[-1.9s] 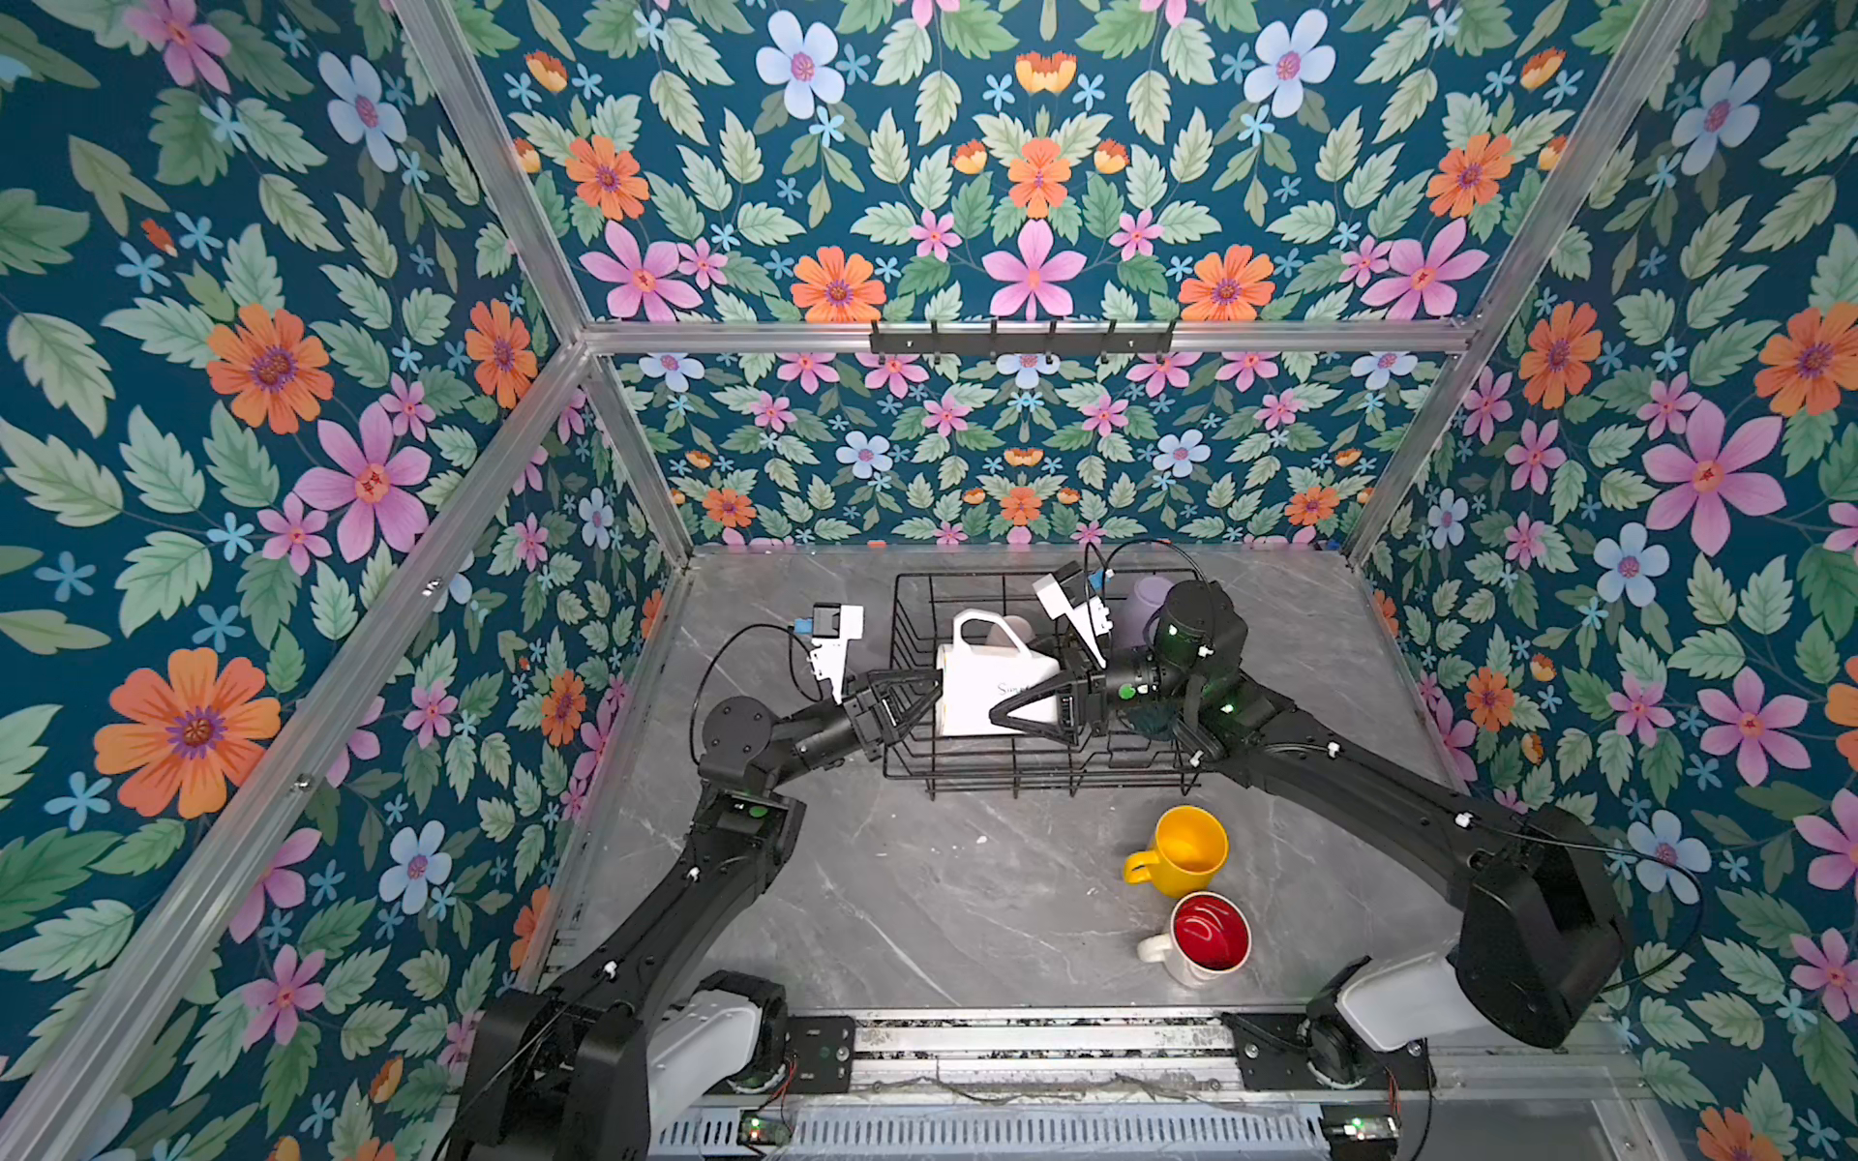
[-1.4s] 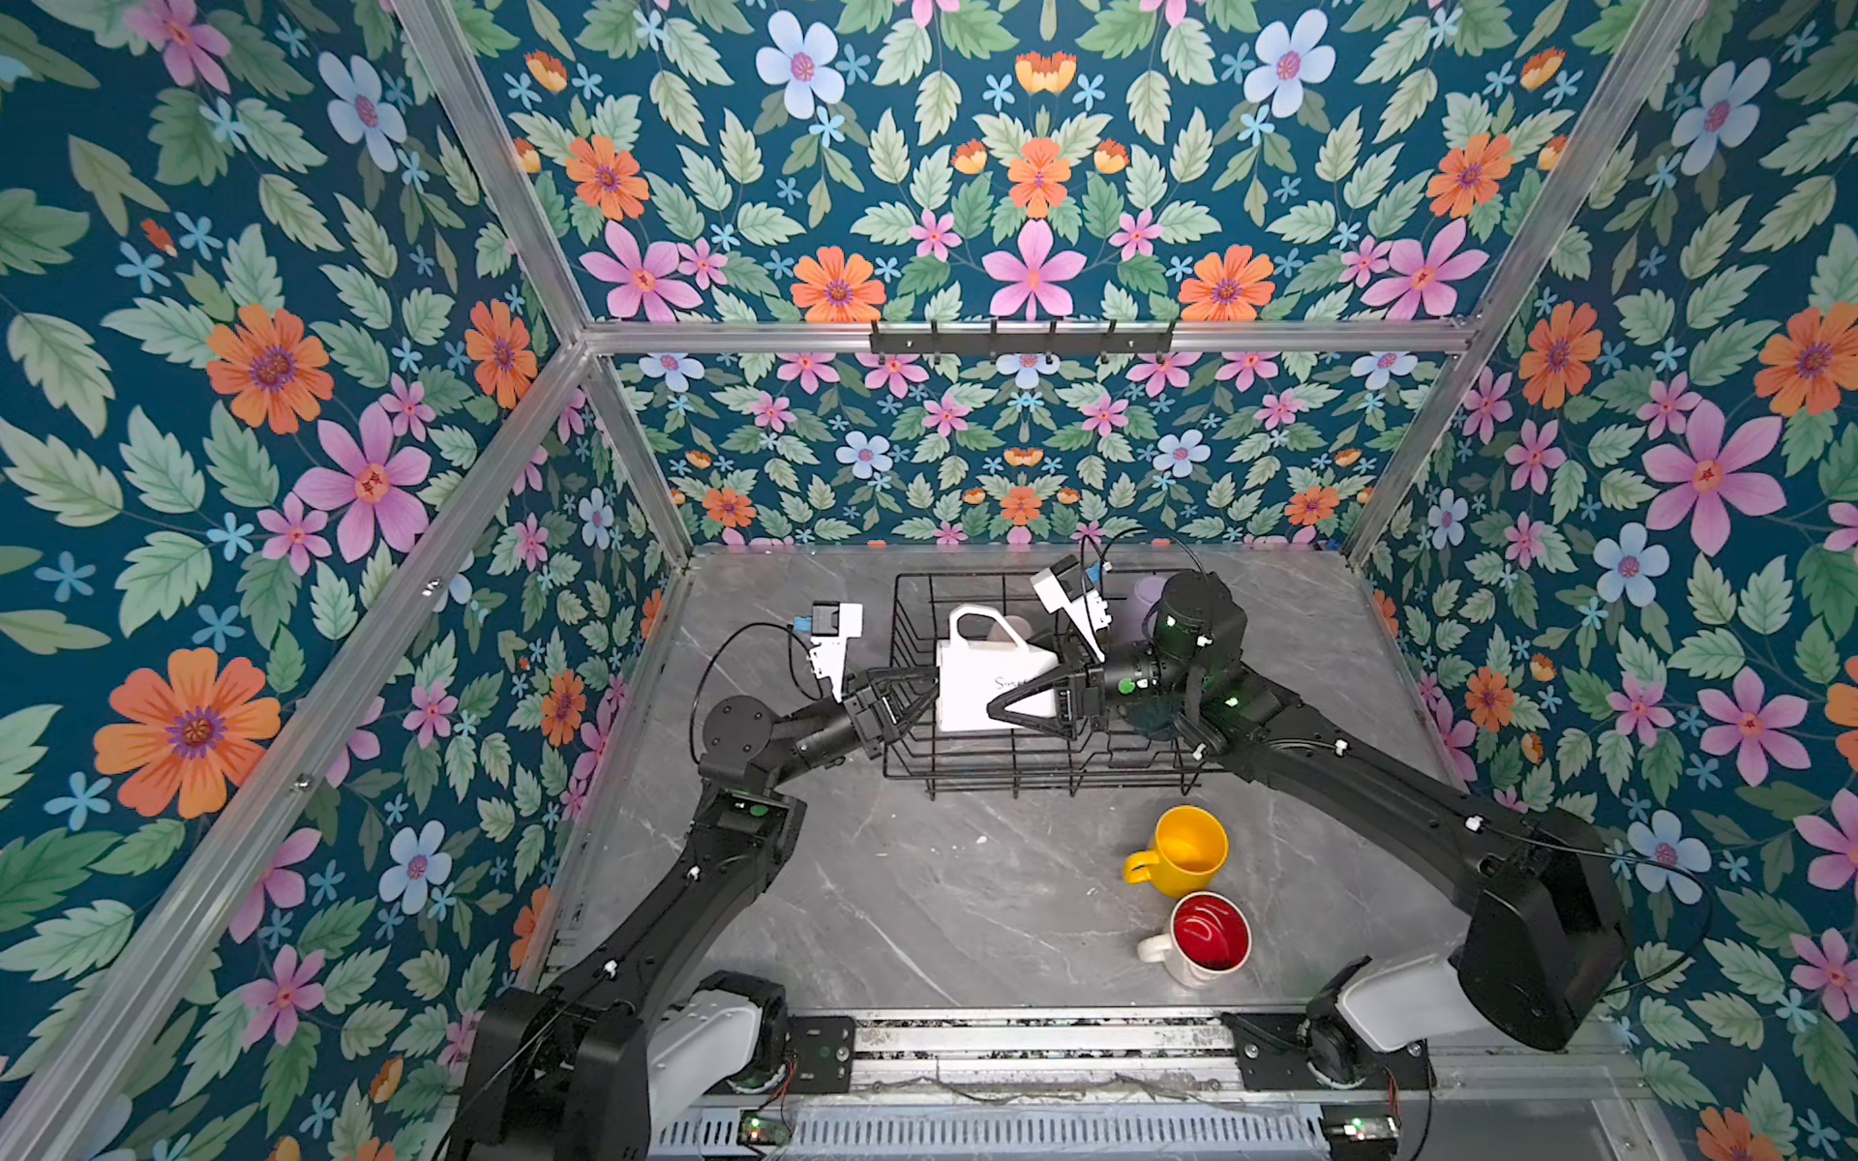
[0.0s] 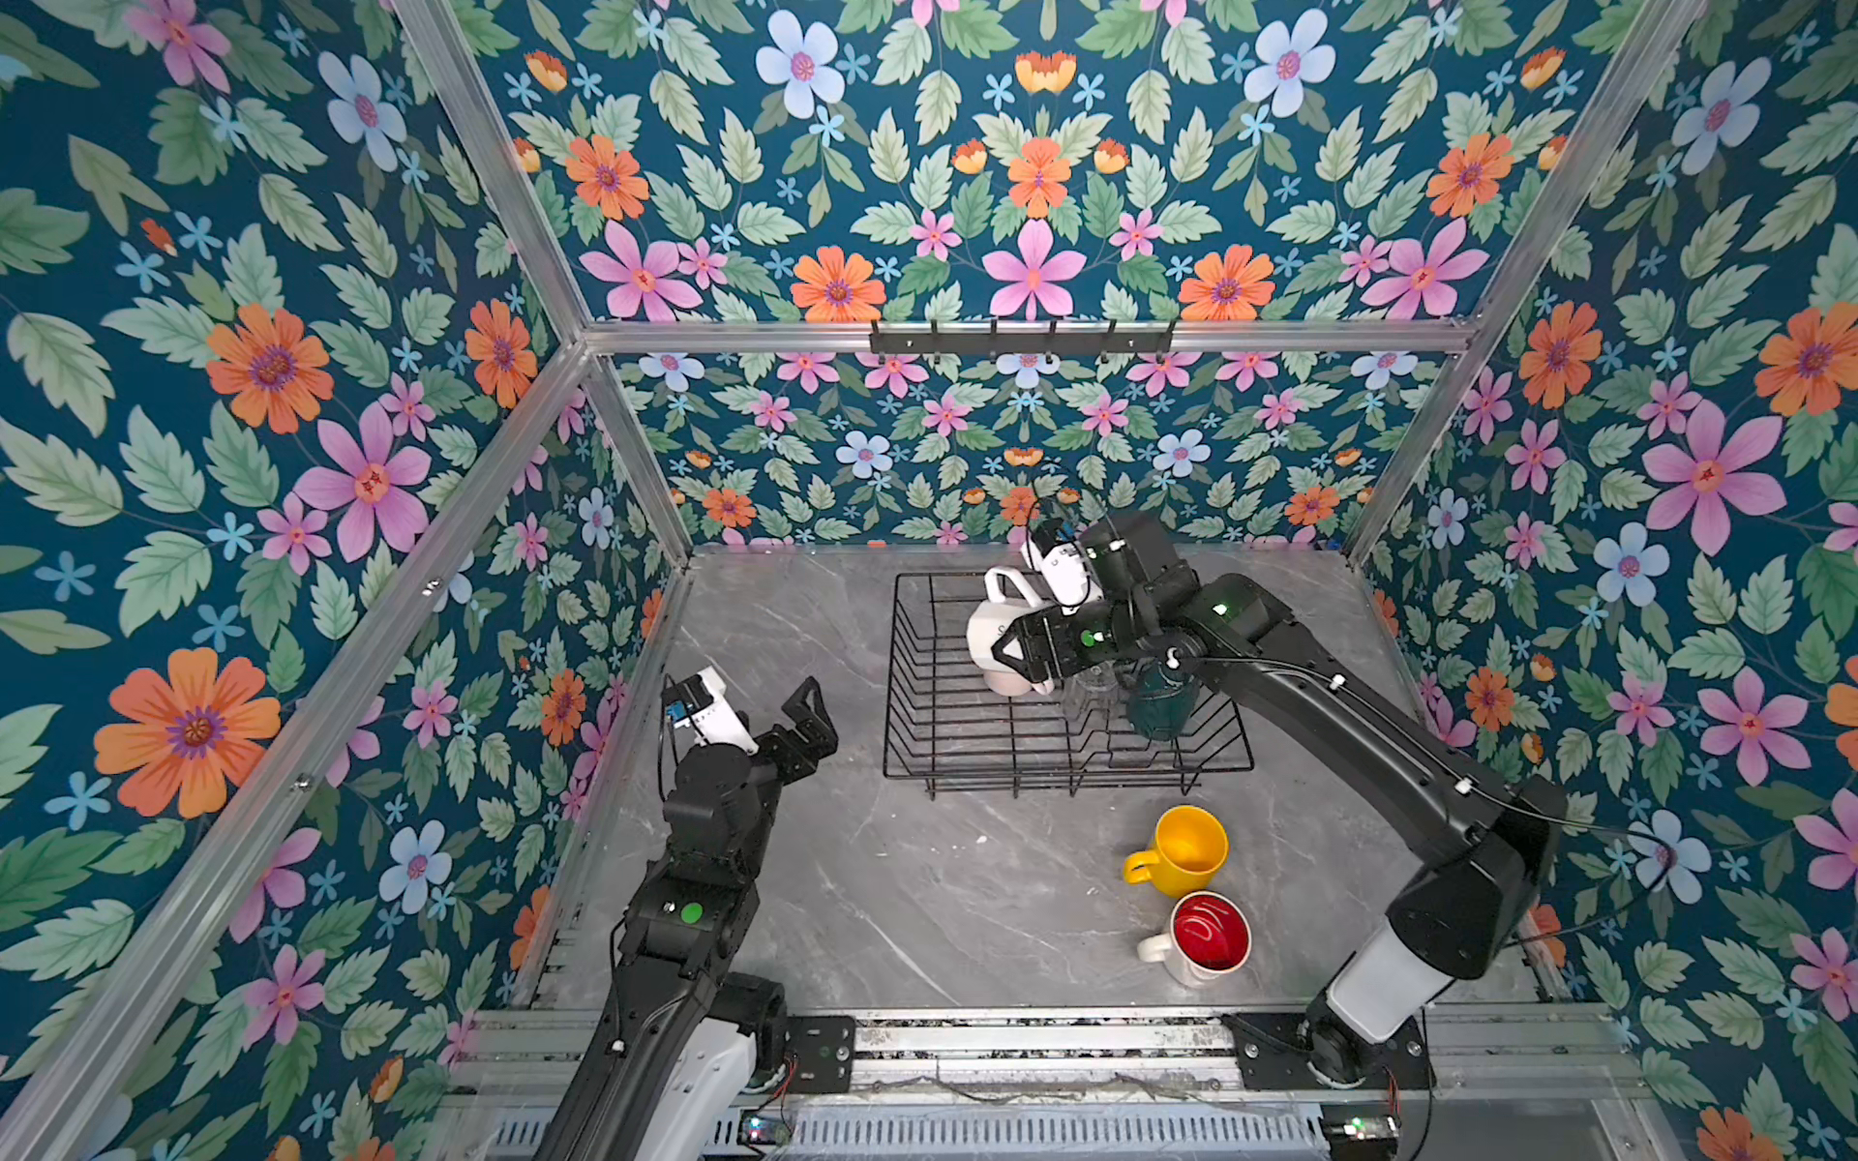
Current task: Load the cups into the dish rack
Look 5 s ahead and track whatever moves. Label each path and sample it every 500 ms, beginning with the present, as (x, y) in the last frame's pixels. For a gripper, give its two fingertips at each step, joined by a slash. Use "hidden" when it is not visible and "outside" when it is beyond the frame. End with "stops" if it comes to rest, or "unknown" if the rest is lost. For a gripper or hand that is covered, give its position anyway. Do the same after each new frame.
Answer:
white faceted mug: (1002, 636) (963, 631) (960, 651) (978, 678) (1005, 711) (1019, 723) stops
robot's right gripper: (997, 649)/(1046, 632) (953, 648)/(1004, 624) (951, 672)/(1000, 645) (959, 695)/(1006, 665) (990, 731)/(1034, 697) (1002, 739)/(1045, 703) (1007, 743)/(1049, 708) (1011, 748)/(1053, 713) (1013, 747)/(1055, 712) (1010, 746)/(1056, 709) (1010, 715)/(1061, 681)

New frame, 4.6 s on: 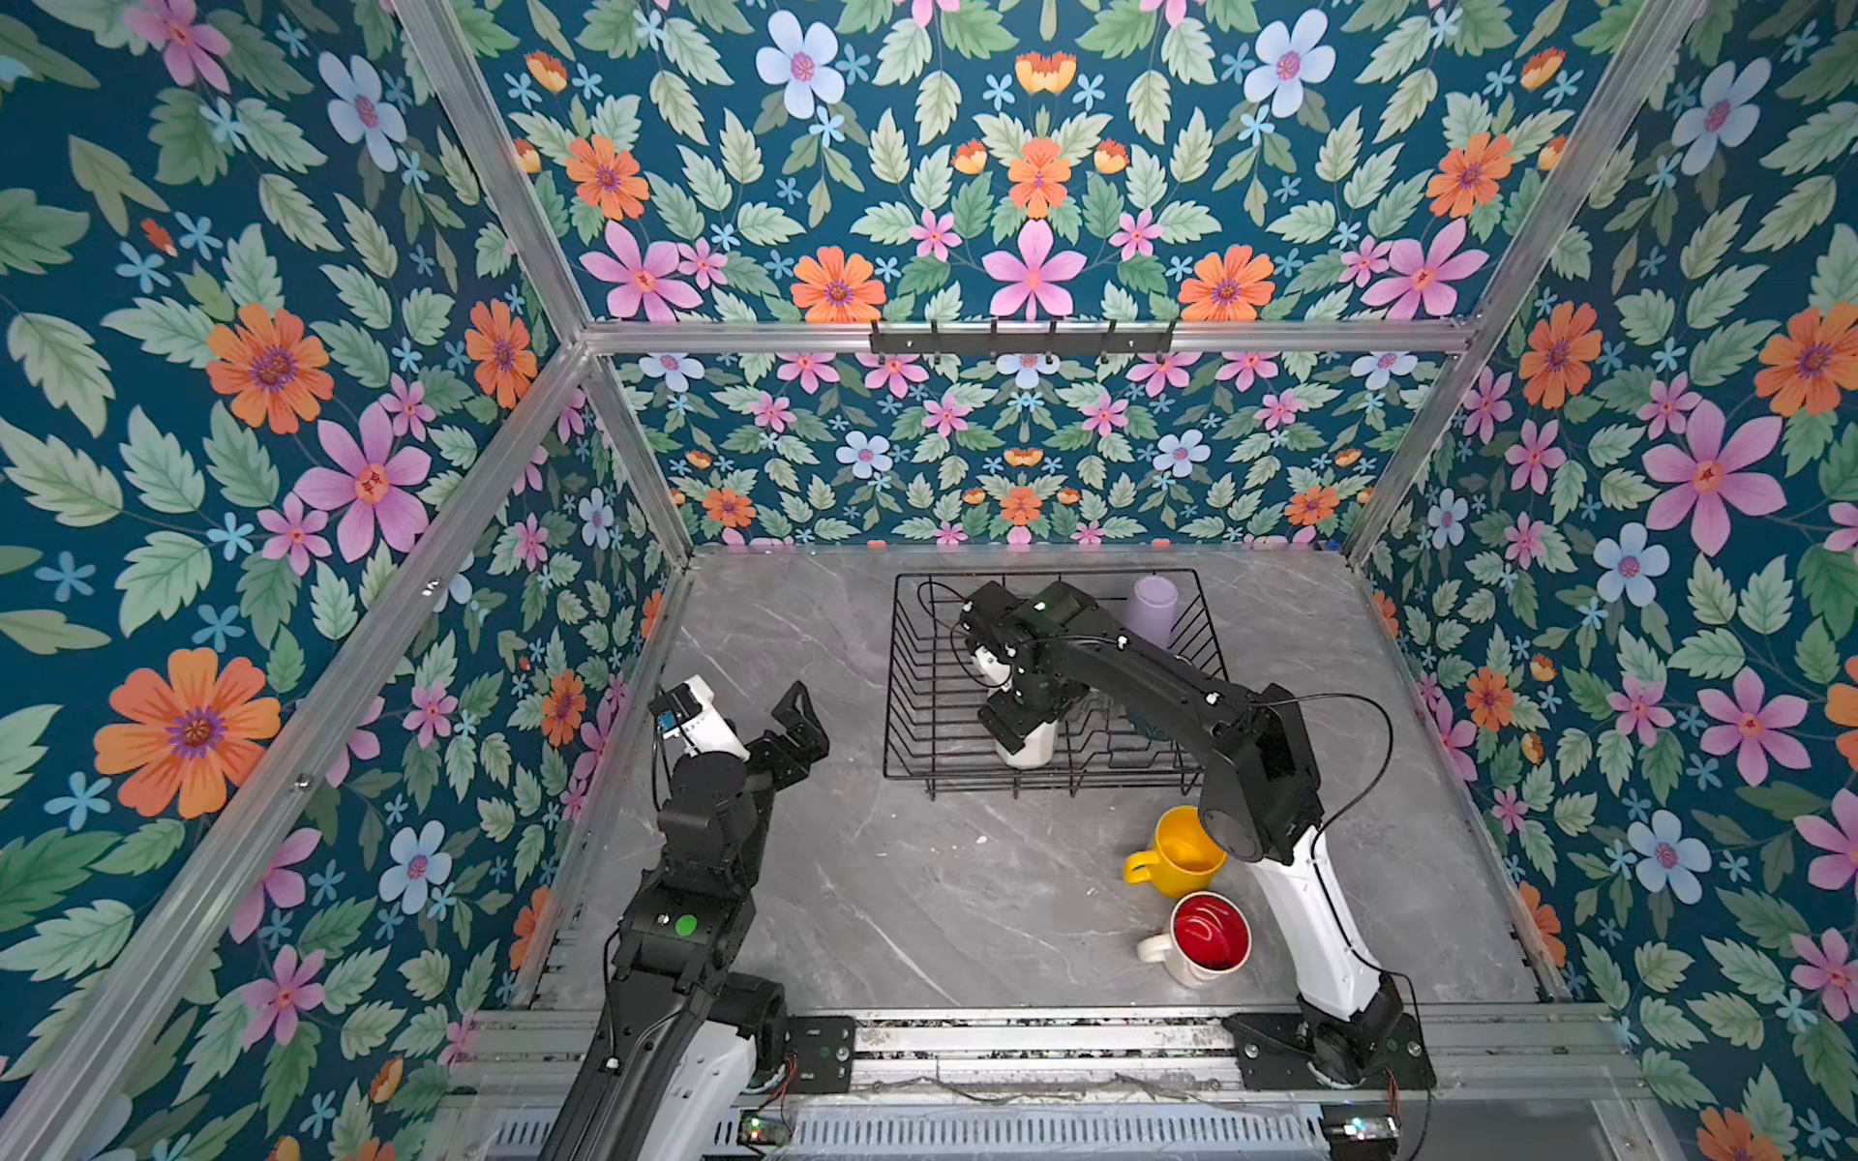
yellow mug: (1182, 850) (1182, 850) (1182, 850) (1182, 850) (1182, 850) (1168, 841) (1111, 823) (1050, 755) (1012, 675) (981, 687) (955, 700)
robot's left gripper: (733, 721)/(802, 688) (733, 720)/(802, 686) (734, 708)/(802, 674) (739, 702)/(807, 670) (736, 701)/(804, 669) (735, 702)/(804, 669) (734, 702)/(803, 670) (810, 666)/(874, 670) (918, 666)/(947, 723) stops
robot's right gripper: (1010, 746)/(1056, 709) (1017, 708)/(1069, 676) (1143, 764)/(1190, 751) (1201, 847)/(1237, 845) (1204, 848)/(1228, 850) (1200, 837)/(1205, 837) (1142, 822)/(1147, 821) (1080, 742)/(1083, 743) (1041, 672)/(1042, 673) (1006, 687)/(1007, 688) (983, 698)/(984, 699)

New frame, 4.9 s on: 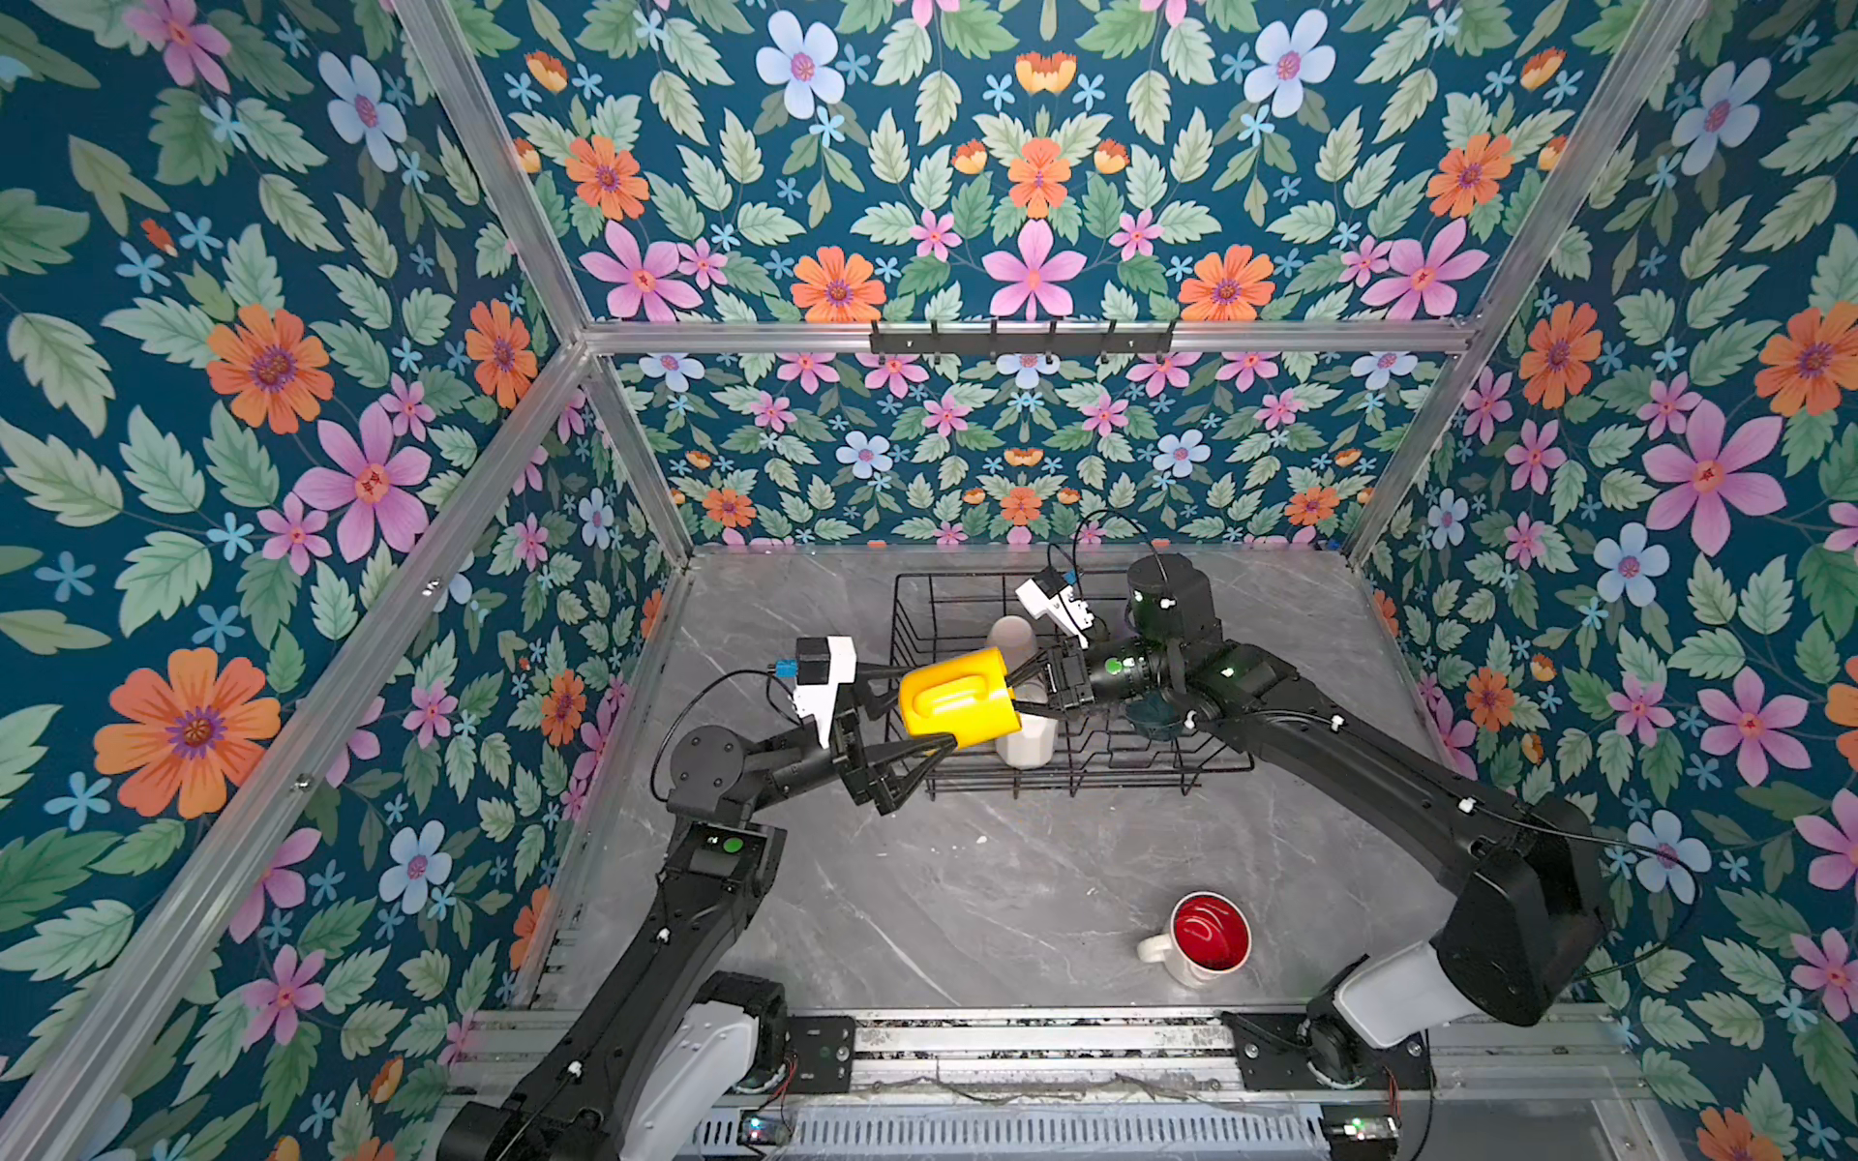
yellow mug: (958, 700) (938, 706) (923, 714) (919, 708) (905, 656) (902, 612) (924, 613) (929, 622) (935, 633) (941, 643) (943, 648)
robot's left gripper: (927, 671)/(951, 735) (927, 672)/(951, 734) (930, 678)/(949, 729) (927, 673)/(949, 726) (897, 629)/(937, 664) (873, 614)/(926, 620) (896, 615)/(955, 617) (902, 622)/(960, 625) (906, 633)/(962, 637) (913, 643)/(967, 647) (917, 645)/(970, 649)
robot's right gripper: (987, 697)/(988, 698) (965, 702)/(966, 704) (950, 712)/(951, 714) (946, 704)/(949, 709) (1014, 660)/(1030, 674) (1073, 662)/(1123, 663) (1098, 676)/(1155, 674) (1107, 694)/(1165, 689) stops

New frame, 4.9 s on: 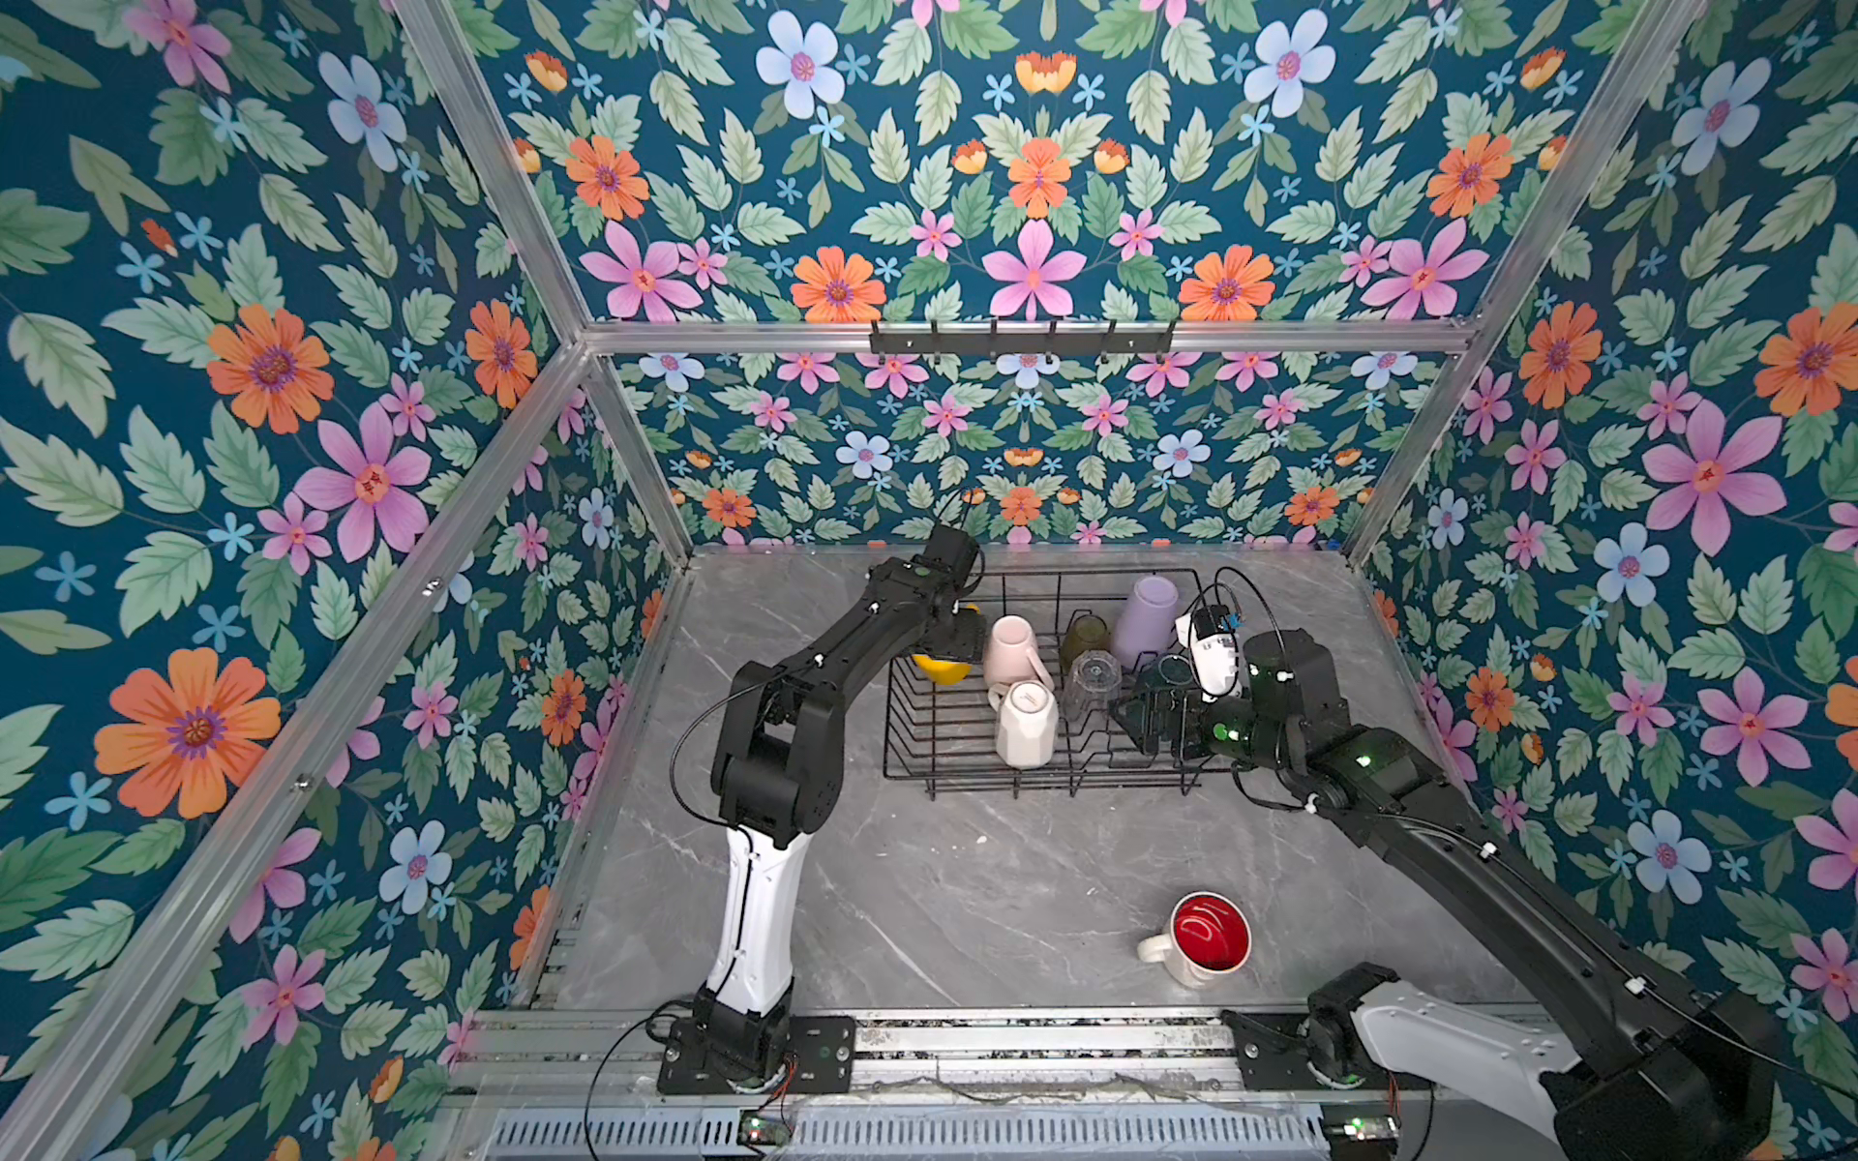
white mug with red interior: (1202, 938) (1202, 938) (1202, 938) (1202, 938) (1202, 938) (1202, 938) (1202, 938) (1176, 924) (1117, 869) (1083, 770) (1053, 679)
robot's left gripper: (916, 646)/(969, 650) (916, 647)/(971, 651) (907, 640)/(972, 644) (881, 595)/(953, 593) (841, 575)/(919, 567) (822, 571)/(902, 564) (814, 573)/(895, 566) (802, 592)/(883, 582) (783, 636)/(862, 624) (844, 632)/(906, 642) (932, 647)/(955, 701)
robot's right gripper: (1109, 707)/(1167, 701) (1110, 707)/(1168, 702) (1111, 709)/(1170, 704) (1128, 778)/(1187, 770) (1189, 864)/(1232, 864) (1225, 917)/(1258, 921) (1231, 944)/(1251, 947) (1218, 935)/(1223, 936) (1147, 875)/(1153, 875) (1103, 791)/(1107, 792) (1076, 684)/(1077, 687)

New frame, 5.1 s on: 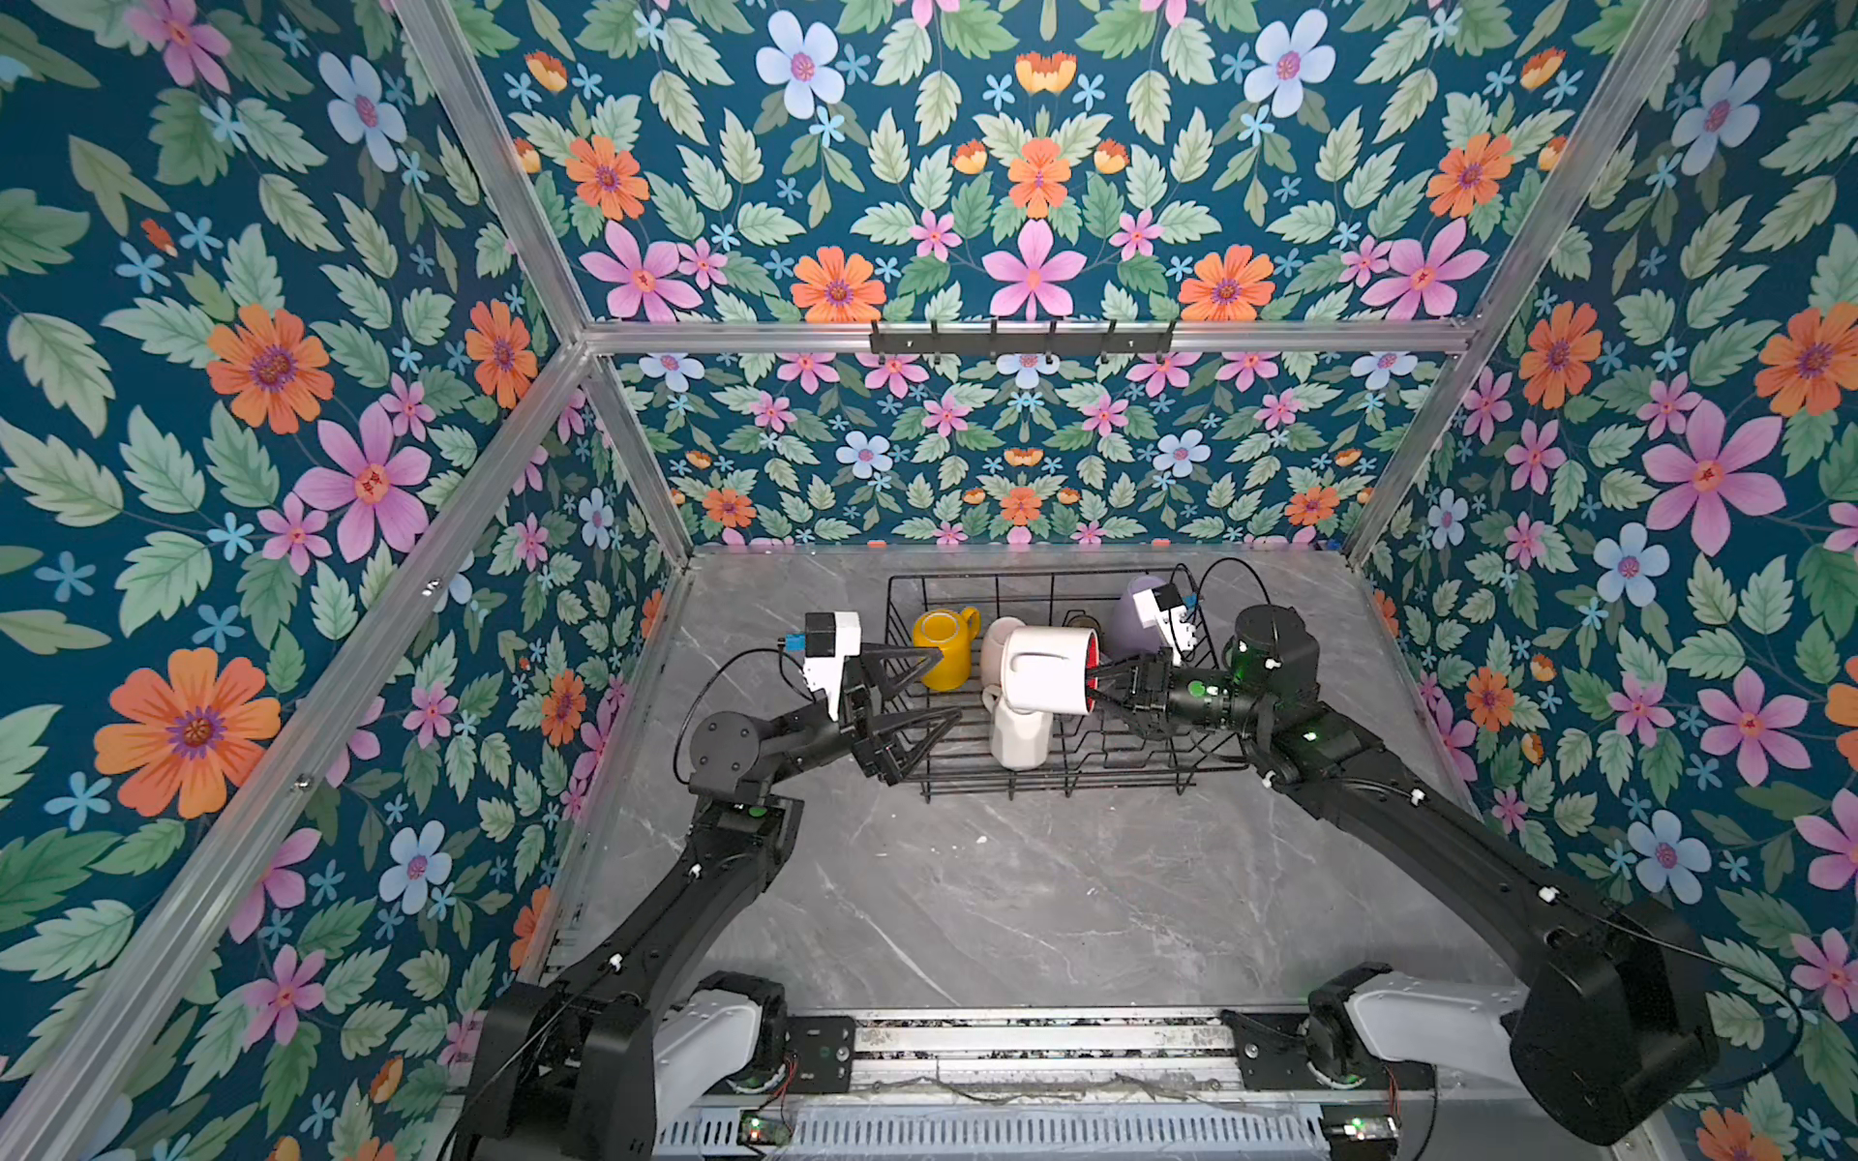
white mug with red interior: (1048, 670) (1010, 680) (990, 689) (962, 699) (934, 706) (920, 708) (920, 703) (918, 686) (920, 654) (925, 652) (934, 679)
robot's left gripper: (935, 650)/(955, 706) (942, 654)/(955, 717) (941, 663)/(951, 733) (941, 664)/(953, 733) (945, 669)/(955, 735) (945, 674)/(954, 727) (941, 669)/(954, 727) (931, 651)/(954, 706) (908, 616)/(951, 645) (925, 654)/(984, 674) (907, 678)/(968, 700)
robot's right gripper: (1071, 679)/(1072, 681) (1026, 687)/(1026, 688) (1009, 692)/(1010, 694) (978, 706)/(978, 707) (953, 709)/(953, 710) (939, 711)/(940, 712) (938, 709)/(939, 712) (953, 692)/(955, 702) (1034, 667)/(1053, 678) (1135, 663)/(1180, 669) (1140, 672)/(1188, 679)

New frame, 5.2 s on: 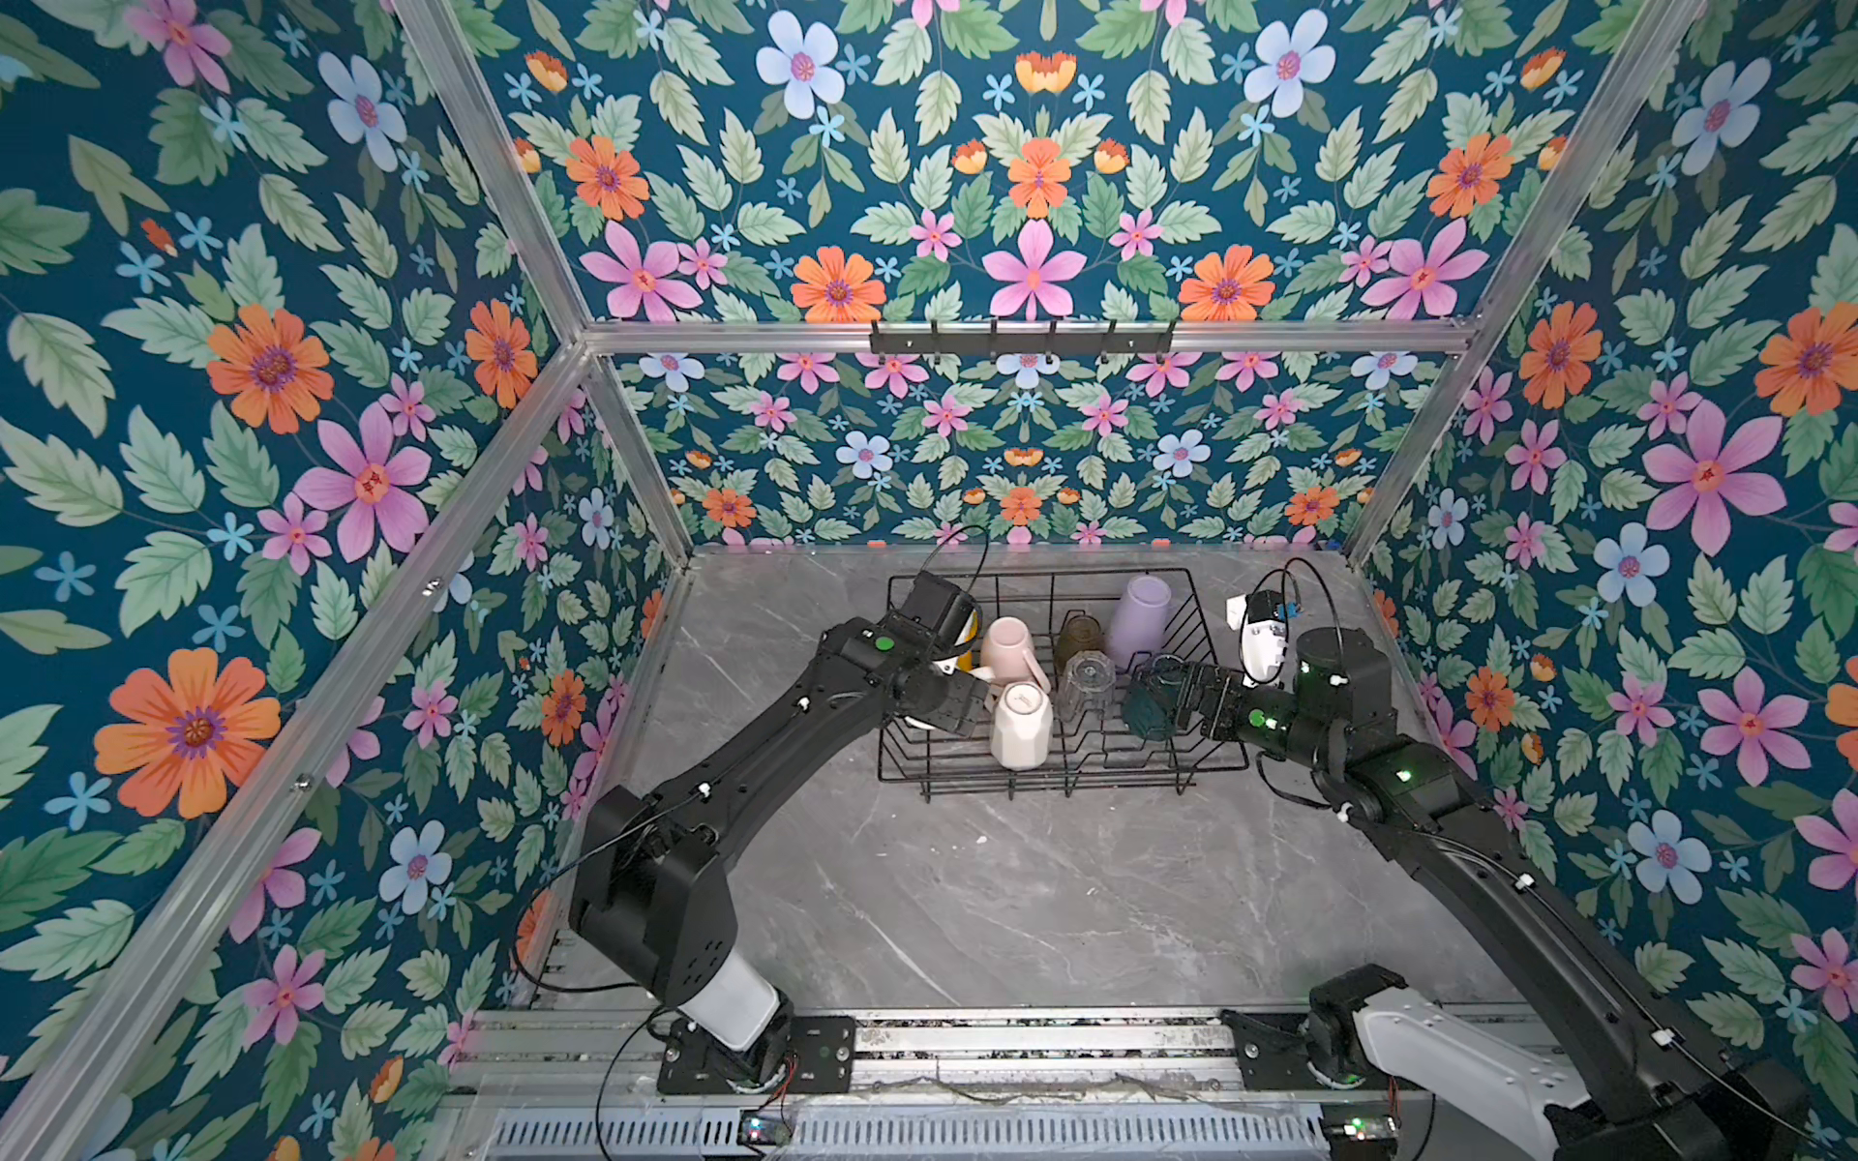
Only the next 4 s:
white mug with red interior: (938, 691) (942, 708) (943, 717) (943, 723) stops
robot's left gripper: (910, 687)/(970, 711) (915, 704)/(972, 726) (914, 716)/(970, 736) (914, 721)/(969, 739) (910, 710)/(975, 728) (892, 668)/(963, 682) (758, 674)/(841, 667) (691, 762)/(765, 734) (708, 717)/(780, 696)
robot's right gripper: (1140, 675)/(1188, 683) (1140, 676)/(1188, 684) (1141, 679)/(1189, 687) (1140, 679)/(1188, 688) (1141, 680)/(1188, 689) (1148, 675)/(1200, 683) (1206, 702)/(1270, 724) (1235, 710)/(1309, 723) (1242, 685)/(1316, 696)

